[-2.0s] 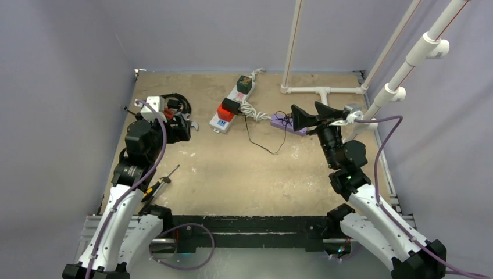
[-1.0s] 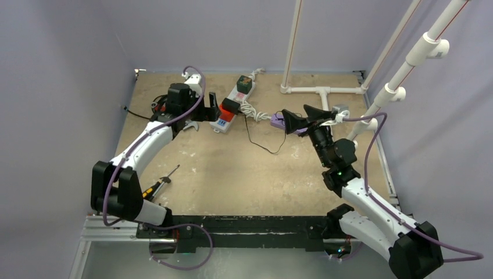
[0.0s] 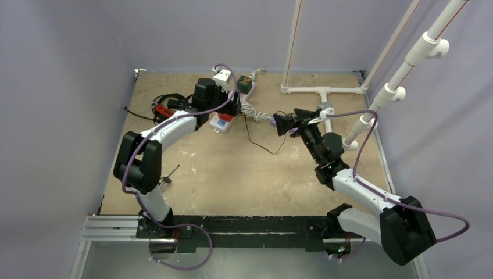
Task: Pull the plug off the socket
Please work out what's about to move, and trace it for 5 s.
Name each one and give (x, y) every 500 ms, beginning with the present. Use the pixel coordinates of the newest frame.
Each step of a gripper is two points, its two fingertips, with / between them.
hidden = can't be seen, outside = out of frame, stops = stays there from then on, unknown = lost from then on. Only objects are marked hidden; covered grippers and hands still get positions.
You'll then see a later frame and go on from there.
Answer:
white power strip: (233, 106) (233, 106) (232, 106) (229, 115) (226, 132) (226, 145) stops
black plug adapter: (230, 106) (230, 106) (230, 106) (229, 117) (226, 136) (226, 150) stops
red cube adapter: (226, 113) (226, 113) (226, 113) (224, 123) (220, 141) (220, 154) stops
dark green cube adapter: (244, 84) (244, 84) (244, 84) (238, 92) (236, 107) (237, 119) stops
purple power strip: (289, 125) (289, 125) (289, 125) (289, 126) (288, 131) (289, 134) stops
coiled white cord: (254, 113) (254, 113) (254, 113) (252, 118) (249, 133) (250, 144) (253, 146) (253, 146) (253, 146) hidden hidden
robot's left gripper: (224, 99)/(242, 106) (226, 98)/(243, 105) (229, 99)/(242, 105) (225, 110)/(239, 114) (221, 129)/(236, 133) (223, 145)/(239, 151) (225, 132)/(245, 141) (202, 128)/(222, 130) (197, 130)/(216, 131) stops
robot's right gripper: (275, 114)/(293, 109) (271, 116)/(290, 111) (271, 116)/(289, 110) (271, 116)/(289, 110) (271, 116)/(289, 111) (269, 117)/(287, 111) (266, 119)/(284, 110) (242, 135)/(256, 120) (224, 151)/(234, 135) (219, 154)/(231, 139) (219, 153)/(229, 141)

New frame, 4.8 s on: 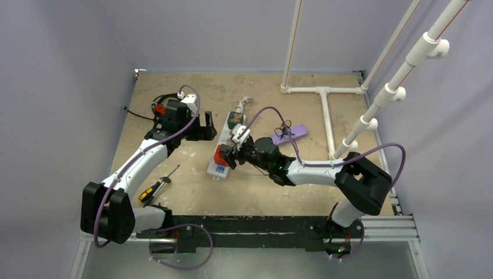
white power strip: (227, 147) (227, 146) (238, 142) (240, 140) (241, 139) (241, 139) (244, 139) (246, 139) (247, 139) (250, 140) (251, 141)
black plug adapter: (229, 152) (227, 150) (231, 147) (231, 143) (231, 142) (231, 142) (233, 142) (234, 143) stops
red cube adapter: (223, 156) (221, 155) (226, 150) (226, 147) (226, 146) (226, 146) (228, 146) (230, 146) (231, 146) stops
dark green cube adapter: (236, 120) (238, 120) (253, 122) (258, 122) (260, 122) (260, 122) (262, 122) (265, 123) (265, 122) (268, 124) (269, 126)
purple power strip: (290, 135) (289, 135) (296, 139) (298, 139) (298, 139) (298, 139) (301, 142) (303, 143) (303, 143) (306, 144) (307, 145)
robot's left gripper: (197, 131)/(217, 132) (197, 131)/(217, 132) (201, 133)/(219, 134) (211, 140)/(222, 140) (214, 140)/(222, 140) (219, 137)/(223, 137) (223, 137)/(225, 137) (225, 138)/(227, 138) (225, 138)/(227, 138) (228, 139)/(230, 139) (229, 140)/(231, 140)
robot's right gripper: (220, 154)/(230, 140) (221, 153)/(226, 148) (226, 147)/(231, 143) (226, 141)/(232, 138) (226, 141)/(232, 138) (226, 141)/(232, 137) (228, 140)/(234, 137) (229, 143)/(235, 140) (230, 141)/(236, 138) (233, 143)/(239, 140) (233, 145)/(239, 142)

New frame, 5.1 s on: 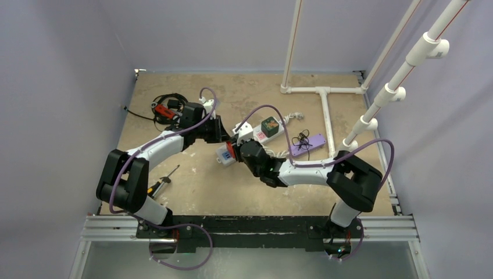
black plug adapter: (237, 145) (239, 142) (238, 146) (240, 143) (237, 146) (238, 145) (284, 110) (304, 111) (313, 121) (317, 126) (317, 126)
robot's left gripper: (229, 139)/(230, 139) (228, 137)/(230, 137) (230, 139)/(232, 139) (230, 138)/(232, 138) (230, 138)/(232, 138) (230, 138)/(232, 138) (225, 136)/(227, 136) (218, 140)/(221, 140) stops
robot's right gripper: (233, 143)/(239, 140) (233, 141)/(239, 138) (234, 144)/(240, 142) (236, 140)/(242, 137) (233, 143)/(239, 140) (233, 142)/(239, 139) (277, 106)/(284, 106) (299, 110)/(305, 112) (311, 119)/(316, 121) (310, 118)/(321, 122) (304, 105)/(322, 111)

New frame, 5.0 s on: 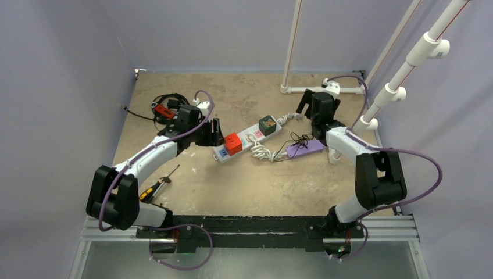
dark green cube adapter: (267, 125) (267, 125) (267, 125) (267, 125) (267, 126) (267, 126) (269, 126) (272, 125) (274, 124) stops
robot's left gripper: (216, 140)/(226, 141) (220, 142)/(235, 145) (208, 138)/(224, 138) (206, 138)/(221, 137) (202, 134)/(219, 133) (204, 137)/(220, 136) (206, 139)/(221, 137) (213, 145)/(224, 142) (220, 146)/(228, 143) stops
robot's right gripper: (302, 103)/(321, 110) (261, 113)/(282, 109) (231, 139)/(249, 129) (225, 145)/(245, 138) (224, 145)/(239, 138) (224, 145)/(236, 140) (227, 146)/(239, 141) (229, 143)/(242, 138) (232, 140)/(244, 136) stops

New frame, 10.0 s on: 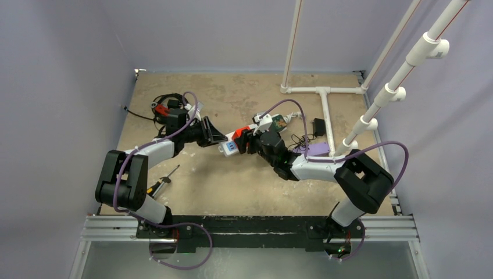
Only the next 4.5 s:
white power strip: (253, 135) (254, 136) (251, 135) (250, 135) (246, 132) stops
red cube adapter: (242, 136) (241, 139) (243, 135) (244, 132) (269, 117) hidden (300, 121) stops
dark green cube adapter: (277, 123) (277, 128) (275, 124) (274, 123) (268, 120) (266, 119) stops
robot's left gripper: (224, 140)/(227, 139) (223, 142)/(226, 141) (223, 143)/(226, 141) (222, 143)/(225, 141) (216, 141)/(219, 139) stops
robot's right gripper: (236, 138)/(248, 134) (233, 142)/(246, 138) (235, 140)/(248, 136) (237, 133)/(249, 129) (258, 113)/(271, 113) (284, 109)/(297, 112) (295, 111)/(307, 115) (294, 115)/(306, 119) (294, 114)/(308, 119) (293, 105)/(311, 111)

